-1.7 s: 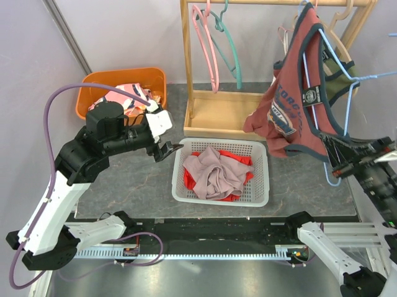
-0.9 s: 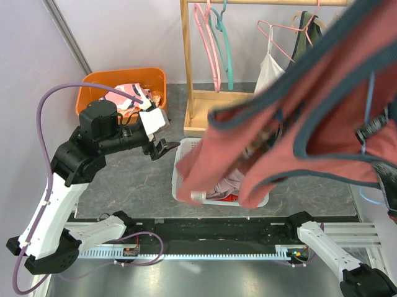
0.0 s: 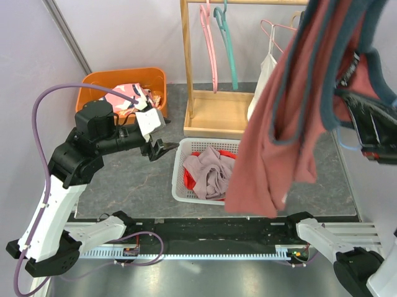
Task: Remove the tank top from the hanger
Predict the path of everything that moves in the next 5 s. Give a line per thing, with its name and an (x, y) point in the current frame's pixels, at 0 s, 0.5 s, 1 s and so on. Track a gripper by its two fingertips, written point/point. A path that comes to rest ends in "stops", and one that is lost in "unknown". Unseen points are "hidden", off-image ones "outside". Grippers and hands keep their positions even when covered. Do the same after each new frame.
red tank top with navy trim: (301, 108) (243, 103) (220, 140) (218, 155) (218, 157) (216, 158) (215, 151) (215, 145) (215, 145) (215, 144) (219, 143)
light blue wire hanger: (350, 53) (279, 60) (237, 116) (230, 140) (230, 145) (220, 136) (213, 119) (205, 113) (203, 114) stops
robot's left gripper: (171, 122)/(179, 144) (168, 122)/(177, 145) (146, 118)/(158, 153) (191, 104)/(194, 136) (200, 136)/(200, 139) (195, 135)/(195, 137) (190, 119)/(190, 121) (186, 114)/(186, 115) (181, 115)/(182, 117) stops
robot's right gripper: (351, 86)/(351, 86) (279, 84)/(279, 84) (251, 150)/(251, 150) (247, 166)/(247, 166) (245, 167)/(245, 167) (241, 148)/(249, 135) (266, 136)/(289, 123) (256, 155)/(268, 152) (247, 138)/(258, 136) (249, 133)/(249, 133) (272, 122)/(272, 122)

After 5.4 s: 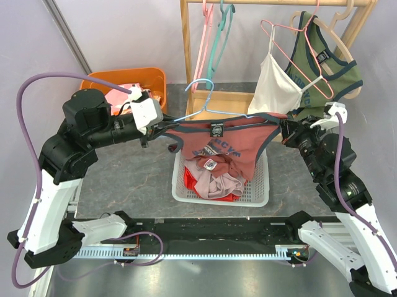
red tank top with navy trim: (225, 144) (226, 147) (213, 158) (212, 158) (212, 159) (212, 161) (212, 162) (212, 162) (212, 162) (212, 160) (211, 157)
light blue wire hanger: (203, 118) (206, 127) (217, 130) (230, 129) (222, 132) (218, 140) (219, 150) (225, 153) (231, 152) (240, 149) (251, 143)
robot's left gripper: (178, 121)/(179, 123) (182, 132)/(182, 134) (187, 124)/(187, 126) (204, 118)/(204, 119) (193, 123)/(193, 125) (189, 132)/(189, 134) (190, 141)/(190, 143) (192, 142)/(192, 144) (198, 137)/(198, 139) (216, 99)/(216, 129) (171, 80)/(185, 113)
robot's right gripper: (283, 119)/(283, 119) (278, 119)/(278, 119) (272, 136)/(296, 132) (291, 151)/(315, 136) (333, 125)/(365, 133) (283, 140)/(306, 121) (252, 173)/(254, 149) (249, 174)/(250, 158) (251, 163)/(251, 163) (268, 167)/(268, 167) (273, 161)/(273, 161)

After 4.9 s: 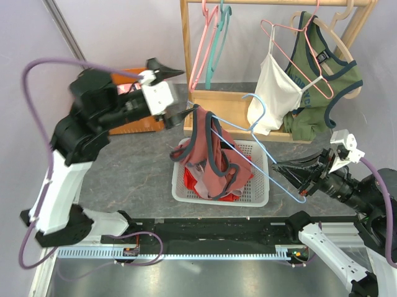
red tank top with navy trim: (211, 157) (212, 156) (212, 158) (211, 155) (211, 144) (218, 147) (220, 162) (218, 168) (219, 168) (217, 173) (215, 172)
light blue wire hanger: (251, 144) (251, 141) (251, 146) (257, 149) (273, 152) (313, 142) (312, 120) (294, 105) (283, 97) (278, 94) (275, 86)
robot's left gripper: (185, 74)/(198, 107) (177, 119)/(187, 143) (193, 128)/(198, 142) (197, 136)/(197, 136) (189, 104)/(189, 104) (214, 100)/(214, 100) (231, 148)/(231, 148) (214, 159)/(214, 159) (212, 156)/(215, 164) (206, 155)/(212, 172) (195, 139)/(205, 160)
robot's right gripper: (273, 162)/(273, 162) (274, 159)/(274, 159) (277, 163)/(277, 163) (282, 165)/(282, 165) (296, 172)/(296, 172) (332, 168)/(332, 168) (325, 144)/(325, 144) (303, 123)/(303, 123) (292, 113)/(292, 113) (285, 109)/(285, 109) (286, 99)/(286, 99)

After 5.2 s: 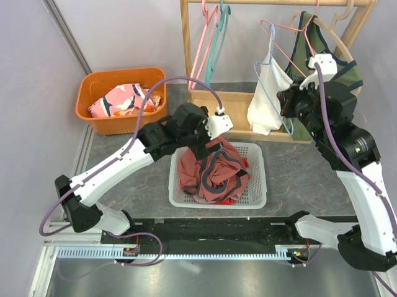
light blue wire hanger: (274, 82) (265, 55) (251, 47) (241, 46) (237, 46) stops
white camisole top: (274, 96) (274, 96) (274, 96) (274, 96) (274, 96) (274, 96) (274, 96) (274, 95) (274, 93) (272, 89) (266, 81)
pink wire hanger: (300, 50) (300, 50) (300, 50) (300, 50) (300, 50) (300, 50) (300, 50) (299, 50) (297, 51) (294, 50) (288, 48)
robot's left gripper: (200, 127)/(210, 150) (194, 113)/(206, 140) (190, 121)/(200, 148) (189, 121)/(199, 148) (187, 118)/(197, 145) (186, 111)/(196, 140) stops
robot's right gripper: (282, 93)/(282, 93) (273, 63)/(273, 63) (254, 53)/(254, 53) (245, 60)/(245, 60) (271, 51)/(289, 52) (312, 54)/(334, 60) (310, 53)/(332, 59) (297, 54)/(312, 57) (294, 55)/(297, 55) (287, 50)/(287, 50) (286, 43)/(286, 43)

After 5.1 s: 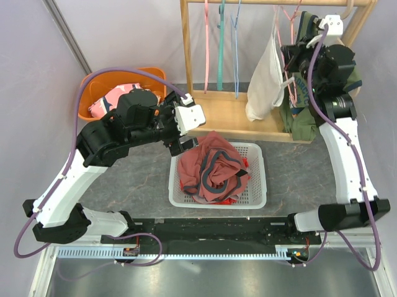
white camisole top: (265, 80) (255, 107) (240, 137) (226, 134) (205, 143) (212, 164) (208, 177) stops
pink wire hanger: (288, 48) (275, 73) (261, 95) (244, 73) (242, 77) (223, 114) (215, 147) (218, 152) (218, 153) (216, 149) (209, 144)
robot's left gripper: (186, 111)/(196, 140) (178, 117)/(187, 149) (173, 121)/(179, 157) (151, 112)/(162, 151) (150, 115)/(160, 155) (132, 107)/(148, 152) (171, 126)/(175, 162) (176, 130)/(179, 163) (185, 145)/(185, 153) (185, 152)/(185, 152) (184, 147)/(184, 147)
robot's right gripper: (285, 47)/(285, 47) (290, 84)/(290, 84) (273, 116)/(273, 116) (258, 75)/(258, 75) (259, 96)/(259, 96) (228, 129)/(228, 129) (223, 154)/(223, 154) (229, 160)/(229, 160) (225, 161)/(225, 161) (223, 157)/(223, 157) (226, 141)/(236, 121)

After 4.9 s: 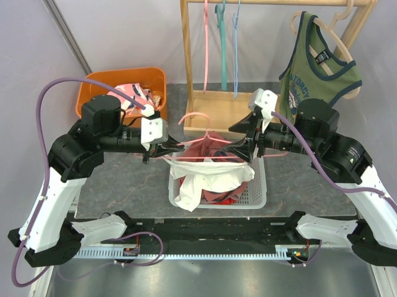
white camisole top: (207, 179) (206, 178) (207, 175) (207, 175) (207, 175) (207, 175) (207, 174) (207, 173) (210, 170) (210, 170) (206, 173)
pink wire hanger: (210, 145) (207, 140) (205, 132) (205, 132) (205, 131) (204, 131) (204, 130) (203, 130) (202, 130) (206, 127) (212, 123)
robot's left gripper: (185, 149)/(185, 149) (184, 144)/(184, 144) (184, 140)/(184, 140) (184, 140)/(184, 140) (183, 140)/(183, 140) (183, 139)/(183, 139) (182, 138)/(182, 138) (182, 138)/(182, 138) (181, 139)/(181, 139) (180, 140)/(180, 140) (181, 132)/(181, 132)
robot's right gripper: (223, 147)/(230, 129) (271, 135)/(281, 125) (252, 151)/(257, 146) (248, 136)/(250, 134) (249, 134)/(249, 134) (257, 131)/(257, 131) (250, 140)/(258, 136) (244, 134)/(244, 134) (257, 129)/(257, 129) (286, 119)/(286, 119) (275, 137)/(290, 134)

